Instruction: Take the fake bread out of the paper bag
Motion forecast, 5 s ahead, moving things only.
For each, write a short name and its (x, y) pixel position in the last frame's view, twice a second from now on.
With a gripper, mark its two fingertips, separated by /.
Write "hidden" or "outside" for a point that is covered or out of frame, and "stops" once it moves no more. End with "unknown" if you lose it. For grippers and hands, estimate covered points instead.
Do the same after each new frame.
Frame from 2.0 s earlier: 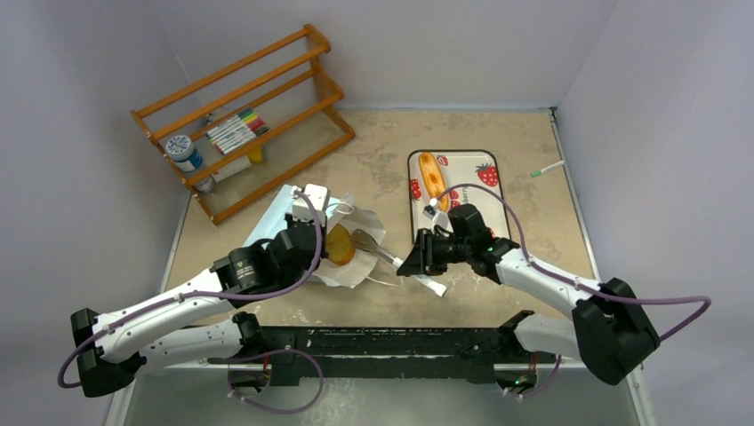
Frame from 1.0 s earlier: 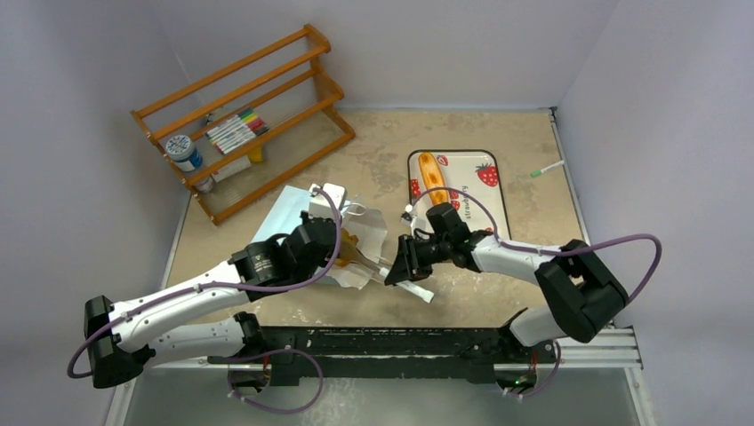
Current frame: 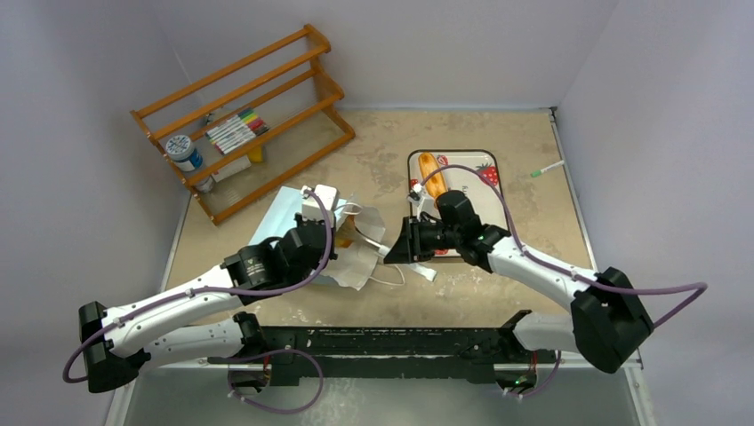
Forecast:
light blue paper bag: (316, 238) (312, 238) (305, 238) (292, 241) (285, 242) (292, 241) (316, 233) stops
brown bread slice: (339, 237) (344, 243) (350, 246) (359, 234) (380, 205) (421, 167) (463, 154) (462, 168) stops
white-handled metal tongs: (390, 253) (395, 261) (402, 266) (410, 260) (422, 239) (444, 206) (477, 196) (475, 204) (475, 207) (477, 214) (482, 222)
robot's left gripper: (334, 227)/(335, 227) (330, 224)/(331, 224) (327, 225)/(329, 225) (316, 227)/(317, 227) (308, 225)/(309, 225) (328, 233)/(329, 233) (362, 237)/(362, 238) (364, 235)/(365, 237) (361, 234)/(362, 235) (357, 233)/(358, 234) (356, 231)/(357, 232)
robot's right gripper: (385, 261)/(390, 260) (395, 269)/(401, 268) (402, 277)/(408, 276) (411, 273)/(417, 273) (418, 251)/(425, 252) (443, 210)/(450, 213) (470, 200)/(477, 204) (468, 207)/(474, 211) (467, 211)/(474, 217) (470, 218)/(478, 224) (474, 227)/(482, 234)

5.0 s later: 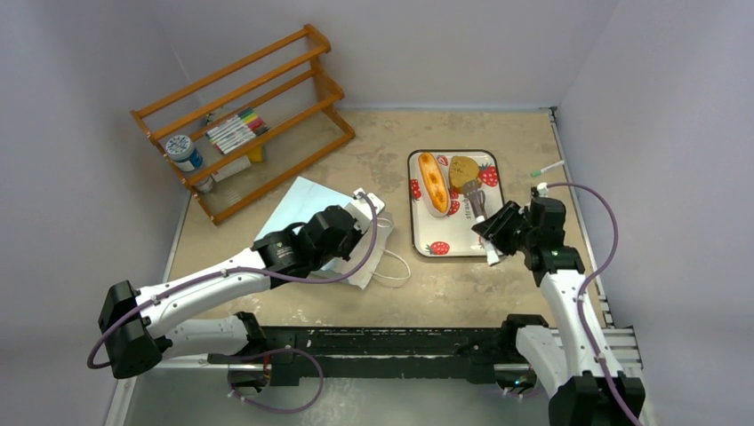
light blue paper bag: (322, 233) (321, 234) (313, 233) (305, 231) (305, 231) (311, 239) (318, 248) stops
white-handled metal tongs: (482, 222) (475, 225) (455, 236) (432, 250) (405, 271) (387, 277) (382, 281) (385, 281) (387, 279) (383, 278) (379, 282)
robot's left gripper: (355, 231)/(357, 232) (347, 232)/(348, 233) (339, 233)/(341, 233) (329, 226)/(331, 226) (331, 225)/(332, 226) (341, 241)/(343, 241) (341, 248)/(342, 249) (342, 249)/(343, 250) (344, 248)/(345, 249) (350, 250)/(351, 250) (351, 250)/(352, 251)
robot's right gripper: (475, 227)/(483, 234) (469, 232)/(476, 236) (433, 235)/(440, 235) (430, 260)/(435, 259) (403, 292)/(408, 291) (383, 286)/(388, 285) (377, 290)/(383, 289) (387, 285)/(392, 284) (390, 290)/(394, 289) (381, 281)/(385, 280) (377, 292)/(382, 290)

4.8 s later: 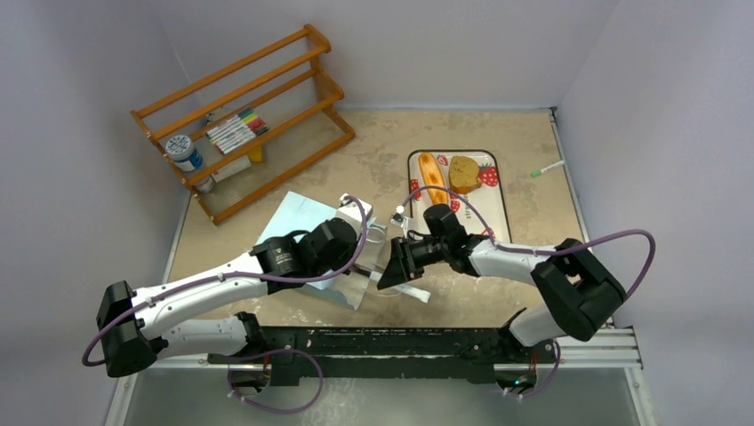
light blue paper bag: (320, 249) (319, 249) (318, 249) (313, 248) (305, 246) stops
white-handled metal tongs: (379, 279) (376, 286) (371, 288) (375, 287) (380, 283) (377, 284) (369, 289) (367, 296) stops
robot's left gripper: (351, 251)/(352, 251) (348, 249)/(349, 250) (347, 250)/(349, 251) (341, 247)/(343, 247) (328, 240)/(330, 241) (324, 239)/(325, 239) (328, 241)/(329, 242) (331, 243)/(333, 243) stops
robot's right gripper: (377, 287)/(382, 286) (376, 297)/(381, 295) (368, 298)/(373, 296) (371, 303)/(376, 301) (384, 292)/(388, 291) (385, 294)/(389, 294) (375, 295)/(381, 294) (368, 289)/(374, 289) (363, 298)/(376, 286) (367, 317)/(386, 294) (360, 318)/(380, 297)

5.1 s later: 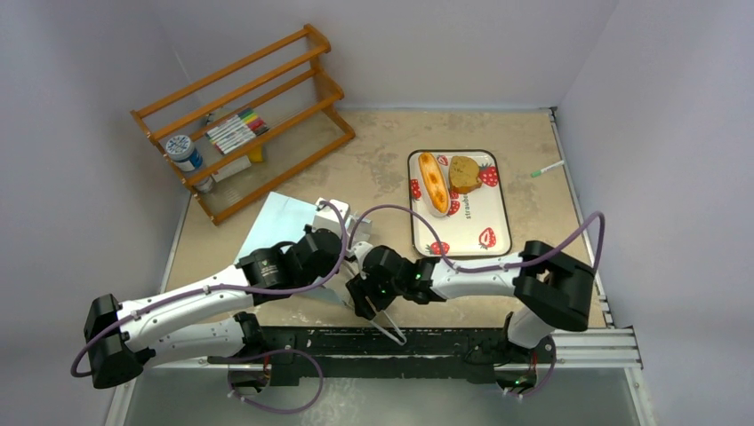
light blue paper bag: (303, 248) (299, 248) (291, 247) (285, 246) (280, 246) (280, 246) (285, 247) stops
white-handled metal tongs: (366, 300) (368, 300) (359, 295) (352, 288) (349, 284) (347, 285) (349, 287) (366, 286) (365, 279) (354, 271) (348, 266)
robot's left gripper: (336, 246)/(337, 246) (335, 246)/(336, 246) (327, 245)/(329, 246) (322, 241)/(323, 242) (318, 238)/(319, 239) (310, 237)/(312, 238) (318, 234)/(320, 235) (319, 234)/(320, 234) (318, 228)/(319, 228) (323, 234)/(324, 235) (309, 238)/(313, 238)
robot's right gripper: (357, 313)/(371, 298) (362, 311)/(372, 297) (355, 308)/(363, 293) (351, 295)/(359, 280) (343, 294)/(351, 278) (334, 288)/(334, 288) (343, 286)/(343, 286) (362, 285)/(363, 284) (372, 281)/(372, 280) (352, 268)/(360, 259) (340, 265)/(360, 245)

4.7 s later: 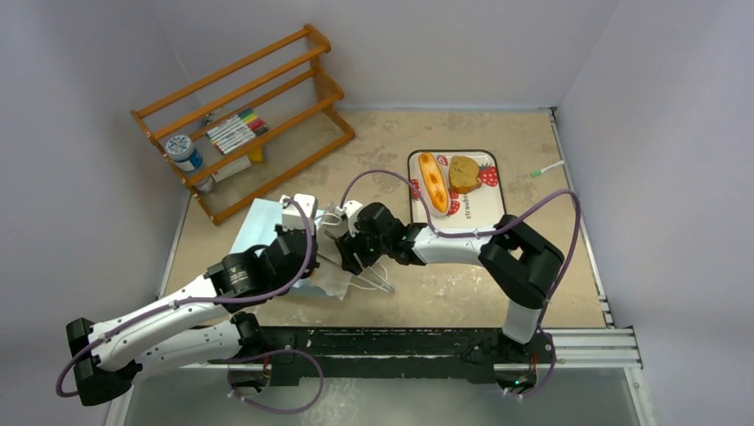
white-handled metal tongs: (349, 267) (347, 266) (345, 265) (345, 264) (346, 261) (349, 255) (352, 251) (356, 251) (367, 248) (375, 250) (380, 258)
robot's right gripper: (343, 266)/(357, 252) (344, 265)/(364, 243) (350, 272)/(370, 251) (341, 280)/(357, 262) (344, 269)/(349, 263) (358, 266)/(363, 261) (362, 261)/(367, 256) (360, 259)/(367, 252) (372, 250)/(378, 245) (379, 259)/(384, 255) (386, 267)/(390, 265)

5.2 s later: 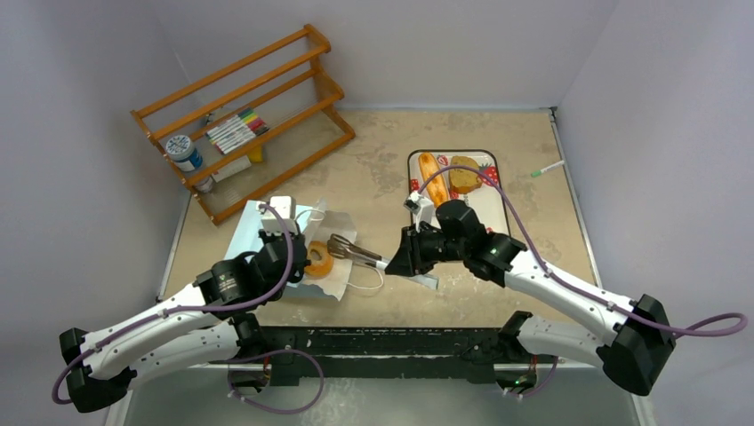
light blue paper bag: (289, 251) (289, 251) (290, 252) (291, 252) (291, 252) (290, 250) (288, 249) (287, 247) (282, 243) (279, 238) (288, 242)
orange ring-shaped bread: (317, 259) (317, 259) (316, 260) (317, 260) (317, 260) (317, 257) (316, 252) (322, 244) (324, 226) (349, 207) (406, 152)
white-handled metal tongs: (382, 262) (386, 274) (385, 271) (384, 270) (380, 268) (374, 264) (366, 260) (367, 258) (381, 250) (400, 240) (433, 196)
robot's left gripper: (302, 235)/(303, 235) (302, 236)/(304, 236) (307, 238)/(308, 238) (309, 238)/(310, 238) (312, 238)/(314, 238) (316, 238)/(317, 238) (319, 237)/(321, 237) (311, 230)/(312, 230) (299, 224)/(301, 223) (292, 219)/(293, 218) (312, 222)/(313, 222)
robot's right gripper: (386, 269)/(391, 267) (390, 279)/(395, 278) (390, 276)/(394, 277) (391, 275)/(395, 276) (386, 271)/(391, 274) (382, 267)/(387, 270) (372, 269)/(374, 270) (375, 263)/(376, 264) (388, 259)/(389, 260) (403, 249)/(405, 250) (432, 203)/(435, 205)

